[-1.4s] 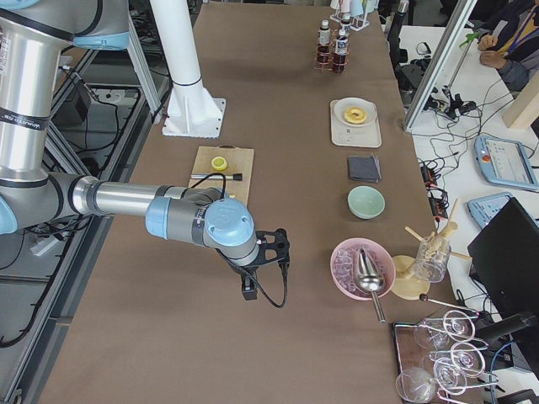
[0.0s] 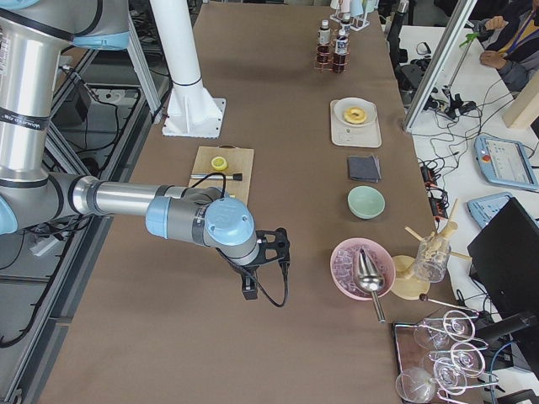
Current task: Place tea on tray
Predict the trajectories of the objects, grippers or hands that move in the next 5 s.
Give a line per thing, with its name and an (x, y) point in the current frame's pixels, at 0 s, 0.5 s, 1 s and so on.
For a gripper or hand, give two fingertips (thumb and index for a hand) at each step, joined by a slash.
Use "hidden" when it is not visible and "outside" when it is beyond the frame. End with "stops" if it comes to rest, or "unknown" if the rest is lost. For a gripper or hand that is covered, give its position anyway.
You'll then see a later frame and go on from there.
hand on the left: (502, 24)/(507, 24) (489, 27)/(490, 28) (476, 30)/(474, 33) (467, 32)/(461, 36) stops
robot's left gripper: outside outside outside outside outside outside (315, 5)/(312, 11) (317, 21)/(315, 27) (321, 25)/(319, 32) (325, 21)/(323, 28) (328, 21)/(326, 28)
robot's right gripper: (252, 258)/(254, 291) (251, 259)/(253, 291) (250, 259)/(252, 291) (250, 259)/(251, 292) (249, 259)/(251, 292) (251, 253)/(253, 285) (249, 247)/(251, 280) (247, 249)/(249, 281) stops

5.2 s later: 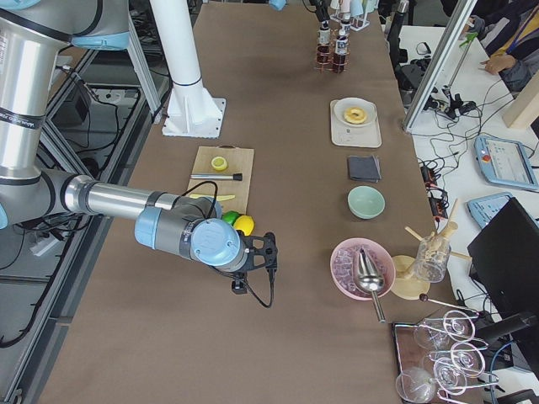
dark tea bottle with white cap: (323, 44) (324, 42) (324, 40) (326, 27) (323, 18) (310, 30) (297, 42) (288, 56) (284, 73) (279, 90) (276, 100)
robot's left gripper: (329, 21)/(327, 28) (329, 25)/(328, 28) (328, 24)/(328, 27) (335, 7)/(335, 9) outside outside (308, 13)/(308, 15) (297, 38)/(298, 41) (292, 62)/(293, 66) (287, 76)/(288, 81) (285, 80)/(285, 84)
robot's right gripper: (243, 249)/(245, 281) (243, 248)/(245, 281) (244, 246)/(246, 279) (245, 246)/(247, 278) (246, 245)/(248, 278) (246, 245)/(248, 277) (251, 242)/(254, 274) (267, 236)/(274, 267) (274, 233)/(282, 263) stops

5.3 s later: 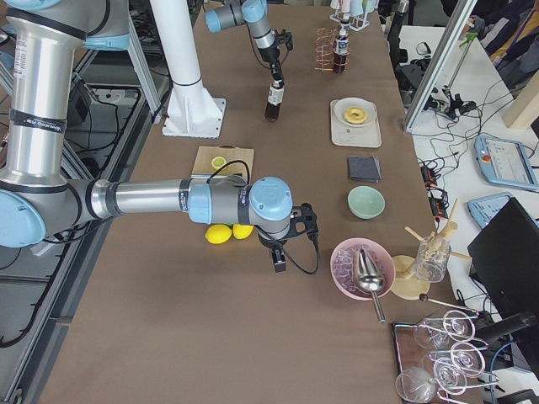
robot's left gripper: (284, 81)/(284, 85) (283, 82)/(283, 87) (282, 83)/(282, 87) (282, 77)/(282, 87) (287, 62)/(287, 73) (299, 45)/(297, 56) (307, 38)/(303, 46) (308, 26)/(303, 34) (308, 17)/(303, 25) stops
robot's right gripper: (271, 234)/(278, 264) (271, 235)/(277, 264) (271, 235)/(277, 265) (273, 228)/(279, 257) (283, 188)/(286, 215) (291, 135)/(293, 159) (287, 101)/(286, 120) (277, 80)/(275, 97) (273, 73)/(270, 89) (271, 77)/(269, 89) (272, 79)/(270, 89)

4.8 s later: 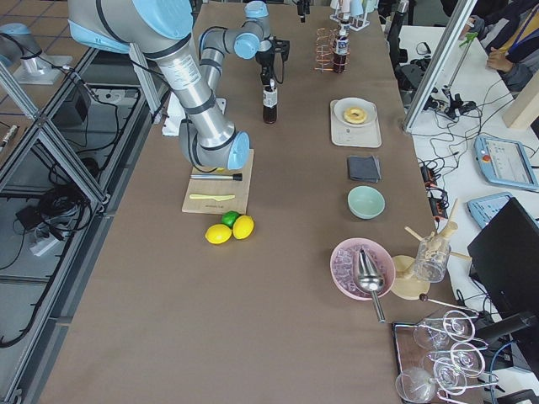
dark tea bottle with white cap: (270, 102) (272, 100) (284, 100) (313, 105) (342, 109) (355, 113) (359, 117) (363, 121) (362, 121) (361, 121) hidden
robot's left gripper: (308, 16)/(304, 24) (308, 16)/(303, 23) (306, 15)/(301, 21) (300, 1)/(295, 8) outside stops
robot's right gripper: (271, 78)/(269, 90) (272, 82)/(271, 88) (279, 77)/(278, 82) (308, 77)/(308, 82) (348, 85)/(348, 90) (369, 96)/(370, 101) (370, 100)/(370, 105) (368, 100)/(369, 105) (367, 99)/(368, 104) (367, 99)/(367, 104) (367, 88)/(368, 100)

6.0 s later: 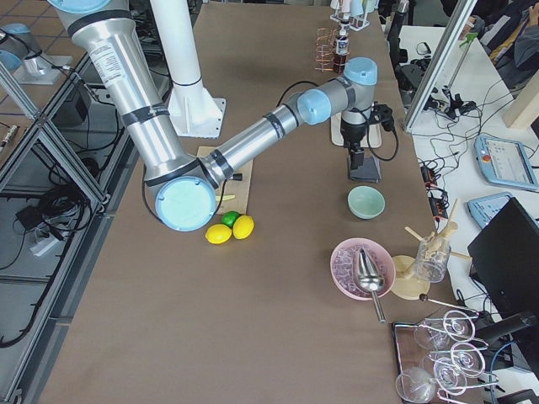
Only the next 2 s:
robot's right gripper: (346, 149)/(353, 169) (329, 204)/(338, 230) (314, 220)/(324, 249) stops

